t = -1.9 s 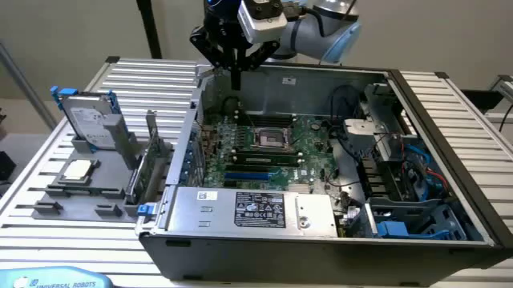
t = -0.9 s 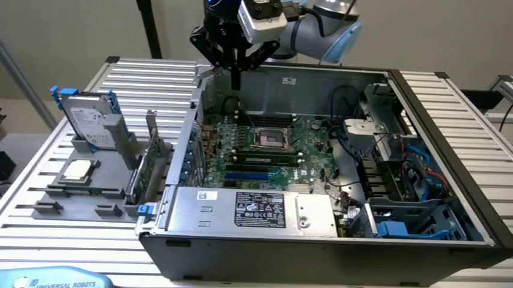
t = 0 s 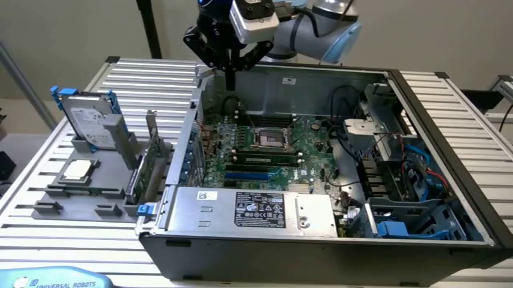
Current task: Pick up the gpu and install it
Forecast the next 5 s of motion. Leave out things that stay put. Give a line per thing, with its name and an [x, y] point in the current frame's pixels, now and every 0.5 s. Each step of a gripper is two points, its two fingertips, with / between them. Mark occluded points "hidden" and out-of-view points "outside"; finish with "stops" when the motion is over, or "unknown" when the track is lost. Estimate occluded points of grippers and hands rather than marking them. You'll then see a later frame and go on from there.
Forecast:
gripper: [232, 89]/[230, 89] [219, 91]/[217, 91] [204, 93]/[202, 93] [189, 96]/[187, 96] [175, 99]/[173, 99] [162, 102]/[159, 102] [148, 105]/[145, 105] [133, 108]/[131, 108] [123, 110]/[121, 110] stops

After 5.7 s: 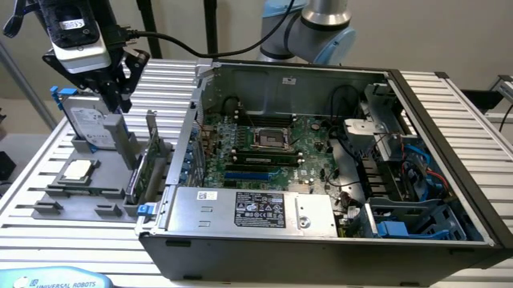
gripper: [127, 110]/[117, 110] [132, 110]/[111, 109] [135, 111]/[109, 109] [137, 115]/[111, 113] [138, 119]/[112, 118] [139, 123]/[114, 122] [140, 128]/[115, 126] [141, 131]/[116, 130] [142, 135]/[118, 134] [143, 139]/[120, 137] [145, 143]/[121, 141]

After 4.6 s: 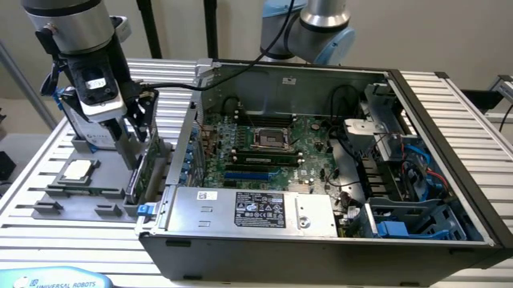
gripper: [144, 140]/[120, 138] [145, 143]/[122, 142] [146, 147]/[123, 146] [147, 151]/[124, 150] [148, 155]/[126, 154] [150, 159]/[128, 158] [151, 162]/[129, 161] [152, 165]/[131, 164] stops

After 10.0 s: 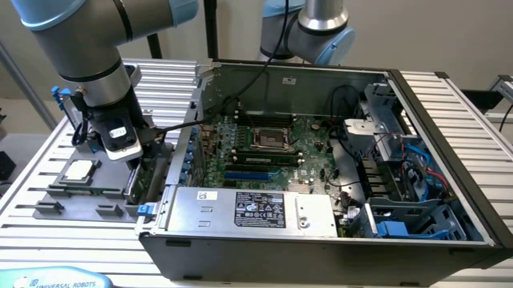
green graphics card: [143, 166] [143, 166] [143, 165] [141, 162] [138, 157] [135, 150] [133, 142] [131, 133] [136, 124] [141, 115] [147, 106]
gripper: [147, 168]/[138, 167] [147, 168]/[138, 167] [146, 166]/[138, 166] [145, 162]/[136, 162] [142, 155]/[133, 155] [139, 147]/[130, 146] [136, 138]/[126, 138] [134, 128]/[124, 128] [135, 118]/[125, 118] [140, 107]/[129, 107] [151, 96]/[139, 95]

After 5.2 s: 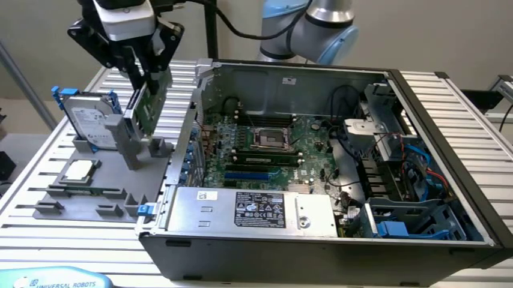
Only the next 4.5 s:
green graphics card: [149, 102] [161, 93] [174, 88] [188, 87] [205, 92] [222, 96] [239, 101] [254, 105] [267, 109] [276, 112]
gripper: [155, 91]/[144, 91] [168, 79]/[155, 78] [182, 74]/[170, 73] [199, 74]/[187, 73] [216, 79]/[204, 78] [232, 85]/[221, 84] [248, 90]/[236, 90] [262, 95]/[251, 95] [273, 99]/[262, 99] [281, 103]/[270, 102]

